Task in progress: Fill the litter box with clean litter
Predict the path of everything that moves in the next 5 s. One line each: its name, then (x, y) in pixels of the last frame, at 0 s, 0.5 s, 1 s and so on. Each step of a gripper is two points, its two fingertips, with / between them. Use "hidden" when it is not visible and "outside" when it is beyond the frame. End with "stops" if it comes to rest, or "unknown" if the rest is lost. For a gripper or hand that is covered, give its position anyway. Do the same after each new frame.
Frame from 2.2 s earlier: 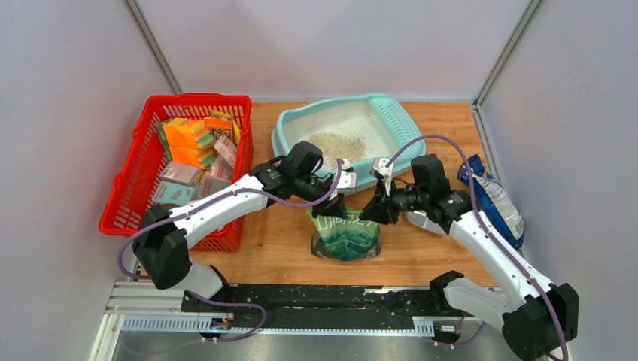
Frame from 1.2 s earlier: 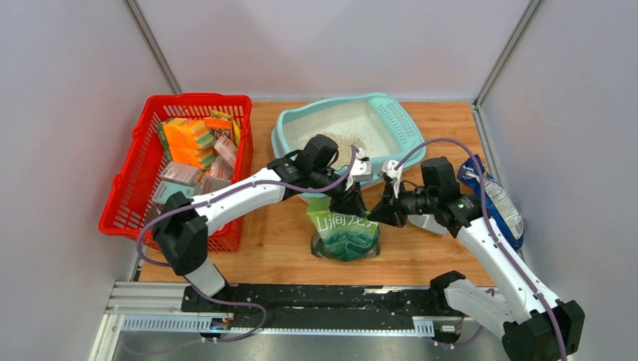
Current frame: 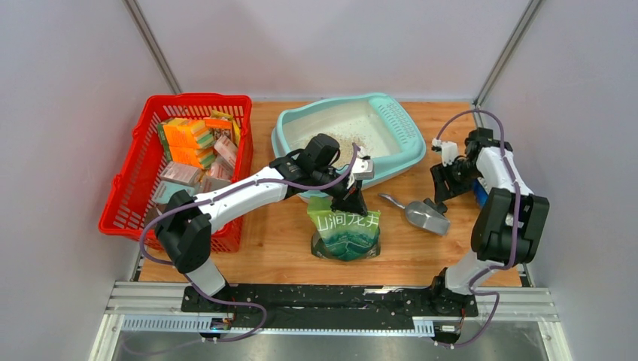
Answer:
black bag clip: (435, 207) (435, 207) (434, 196) (432, 178) (401, 196) (389, 217) (387, 222) stops
robot's right gripper: (436, 201)/(448, 197) (440, 206)/(449, 204) (441, 210)/(441, 210) (438, 181)/(438, 181) (404, 206)/(404, 206) (397, 218)/(397, 218) (395, 224)/(395, 224) (394, 229)/(394, 229) (392, 227)/(392, 227) (391, 228)/(392, 225) (393, 227)/(402, 209)

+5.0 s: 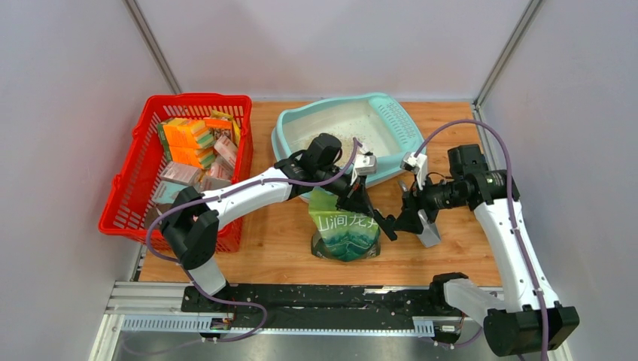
black bag clip: (386, 224) (386, 224) (385, 226) (385, 227) (392, 196) (390, 197) (387, 206) (386, 211) (380, 215) (375, 219) (370, 221)
robot's left gripper: (374, 215)/(374, 215) (374, 214)/(374, 214) (374, 215)/(374, 215) (373, 212)/(373, 216) (368, 212)/(367, 218) (365, 216)/(365, 216) (363, 213)/(363, 213) (363, 213)/(363, 213) (347, 209)/(347, 215) (337, 213)/(337, 220) (334, 220)/(334, 220)
robot's right gripper: (393, 227)/(401, 210) (388, 226)/(394, 213) (389, 225)/(392, 218) (389, 223)/(389, 223) (400, 191)/(400, 190) (396, 196)/(396, 194) (393, 206)/(393, 204) (392, 209)/(392, 208) (387, 213)/(387, 212) (382, 213)/(382, 212) (374, 221)/(375, 220)

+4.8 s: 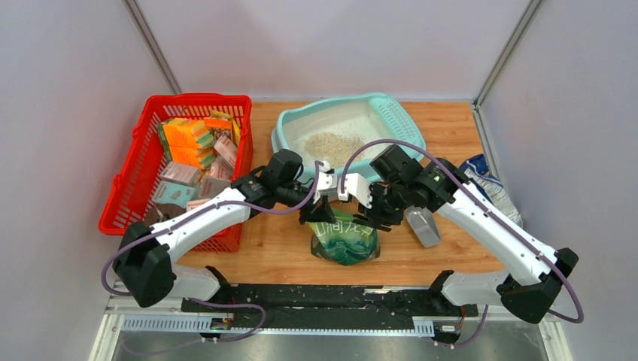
black bag clip: (372, 221) (366, 221) (360, 222) (353, 221) (349, 222) (347, 223) (346, 226) (347, 229) (348, 230) (347, 230) (348, 223)
robot's left gripper: (335, 221)/(335, 221) (328, 219)/(328, 219) (322, 211)/(323, 215) (307, 204)/(310, 218) (303, 212)/(305, 225) stops
robot's right gripper: (376, 221)/(376, 220) (370, 224)/(370, 223) (364, 223)/(364, 222) (358, 222)/(359, 221) (351, 221)/(351, 220) (347, 223)/(347, 222) (346, 223)/(346, 222) (350, 227)/(350, 226) (349, 228)/(350, 227) (349, 230)/(349, 227) (350, 238)/(351, 223)

